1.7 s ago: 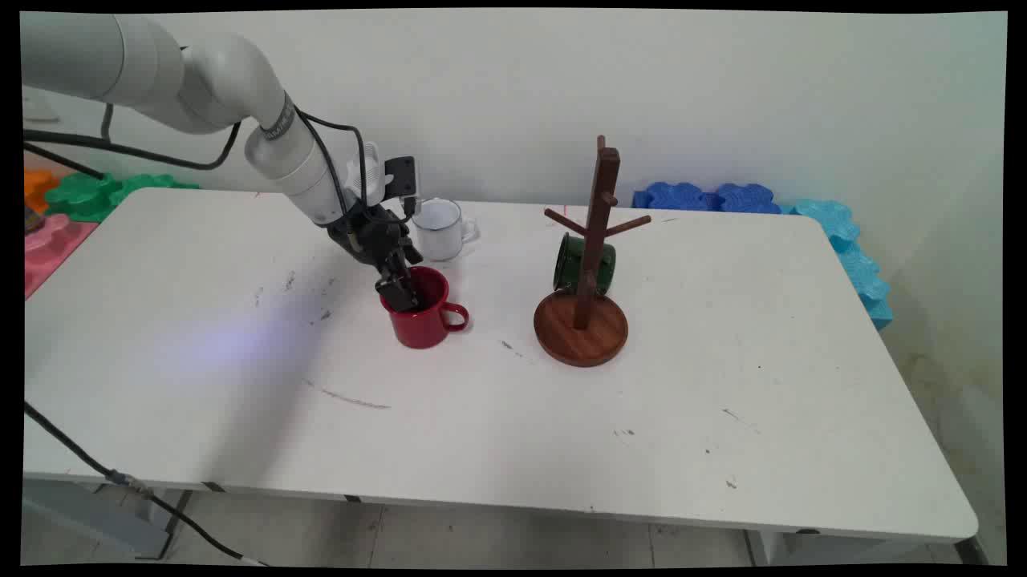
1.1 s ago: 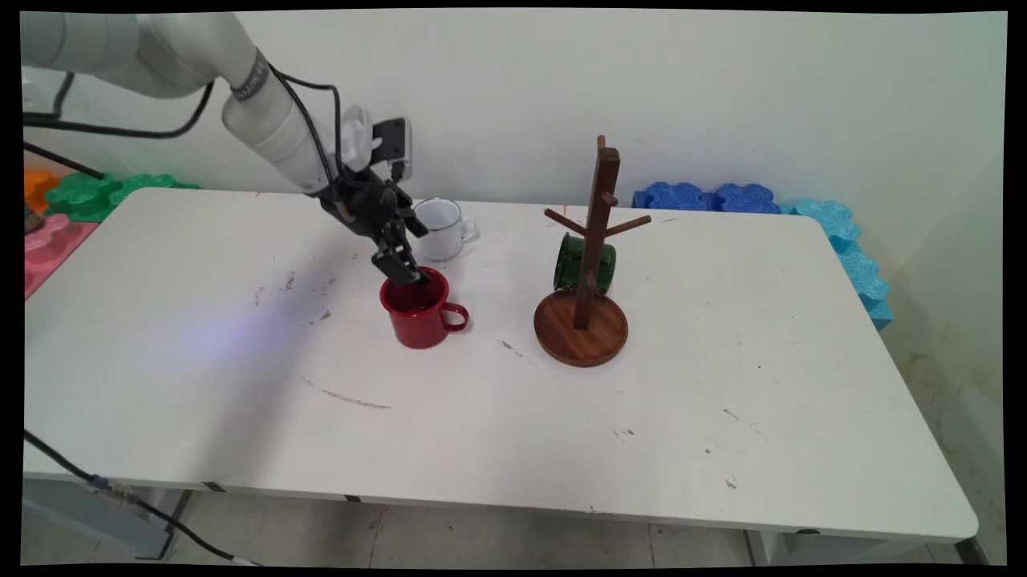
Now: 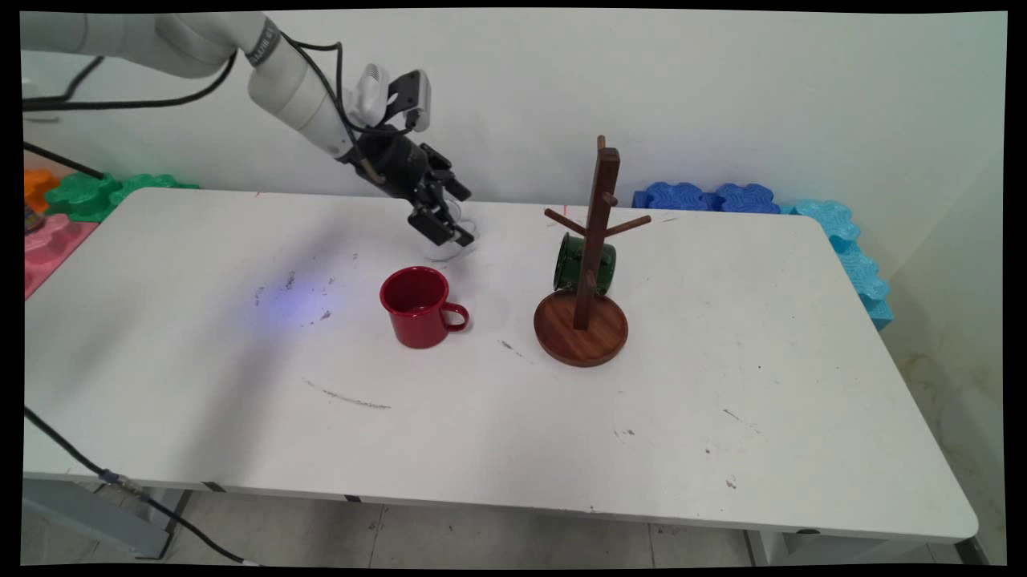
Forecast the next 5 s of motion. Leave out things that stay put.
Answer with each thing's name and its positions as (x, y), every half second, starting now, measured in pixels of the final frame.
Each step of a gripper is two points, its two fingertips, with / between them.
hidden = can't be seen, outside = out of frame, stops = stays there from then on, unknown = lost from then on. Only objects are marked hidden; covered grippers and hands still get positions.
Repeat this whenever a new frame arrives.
black robot gripper: (467, 196)/(470, 242) (486, 202)/(487, 248) (505, 209)/(504, 254) (521, 214)/(517, 260) (529, 214)/(525, 262) (539, 211)/(536, 259) (550, 209)/(547, 259) (561, 208)/(557, 260) (571, 208)/(566, 259) (582, 212)/(576, 253) (587, 220)/(583, 242)

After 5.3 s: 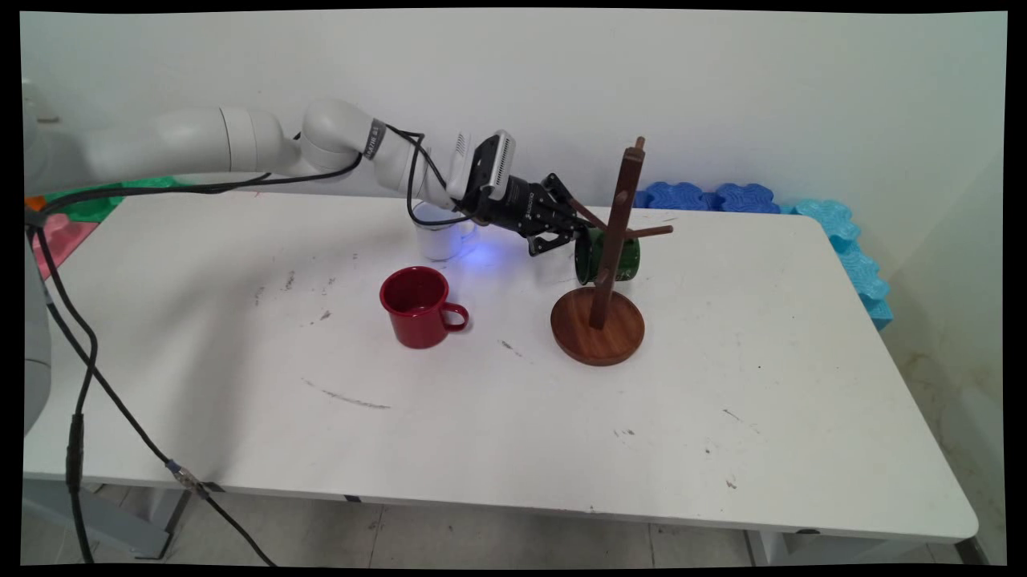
green mug: (607, 253) (608, 246) (608, 231) (596, 212) (576, 191) (546, 191) (522, 224) (500, 259) (485, 303) (479, 342) (475, 364)
black robot gripper: (591, 226)/(587, 234) (592, 219)/(590, 226) (594, 203)/(591, 211) (583, 185)/(579, 193) (562, 163)/(558, 171) (533, 163)/(528, 171) (509, 194)/(504, 202) (487, 227)/(481, 235) (476, 271)/(469, 279) (471, 309)/(463, 318) (464, 332)/(456, 341)

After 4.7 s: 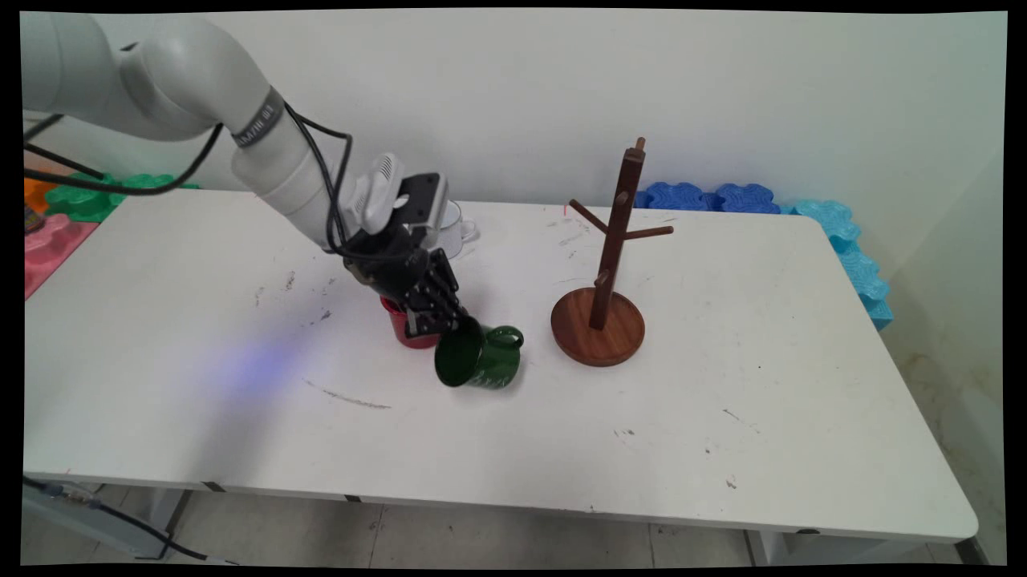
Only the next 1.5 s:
green mug: (478, 354) (474, 369) (475, 374) (477, 378)
black robot gripper: (470, 321)/(462, 330) (461, 337)/(453, 347) (459, 343)/(452, 353) (457, 348)/(451, 357)

